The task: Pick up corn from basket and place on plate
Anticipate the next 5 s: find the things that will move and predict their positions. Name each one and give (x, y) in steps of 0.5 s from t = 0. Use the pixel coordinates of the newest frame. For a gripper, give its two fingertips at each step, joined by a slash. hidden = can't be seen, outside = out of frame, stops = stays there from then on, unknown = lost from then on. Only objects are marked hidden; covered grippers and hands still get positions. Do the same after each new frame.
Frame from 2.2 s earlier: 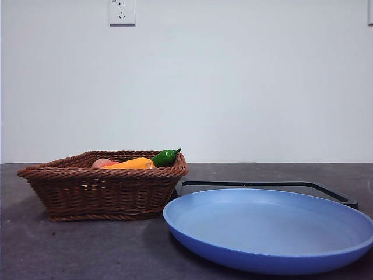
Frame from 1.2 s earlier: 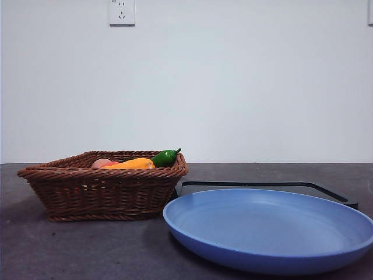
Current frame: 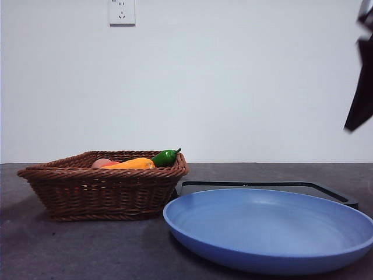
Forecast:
blue plate: (269, 230) (269, 230) (286, 225) (303, 174) (318, 112) (318, 112) (318, 112) (307, 126) (284, 158) (280, 157) (279, 155)
orange-yellow corn cob: (127, 170) (127, 170) (127, 170) (127, 170) (127, 170) (126, 170) (128, 171) (144, 140) (181, 83) (243, 133) (255, 141)
left gripper: outside outside outside outside (100, 142)/(140, 138) (110, 169)/(148, 170) (117, 177)/(147, 180) (135, 144)/(157, 144) (175, 84)/(204, 78) (235, 132)/(267, 128) (236, 111)/(271, 95)
right gripper: (347, 130)/(372, 137) (327, 214)/(356, 219) (344, 205)/(361, 209) outside outside outside outside outside (348, 154)/(359, 159) (343, 155)/(354, 159) (340, 153)/(352, 156)

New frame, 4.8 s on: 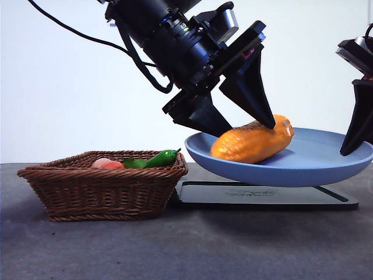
blue plate: (279, 156) (277, 153) (258, 157) (254, 183) stops
orange-yellow corn cob: (252, 141) (260, 142) (245, 149) (237, 173) stops
left gripper: (238, 138)/(273, 128) (233, 66)/(268, 40) outside outside outside outside outside outside outside outside outside
right gripper: (342, 155)/(354, 159) (337, 150)/(347, 153) (309, 156)/(317, 156) (299, 181)/(311, 185) (303, 131)/(321, 143) (321, 29)/(340, 45) outside outside outside outside outside

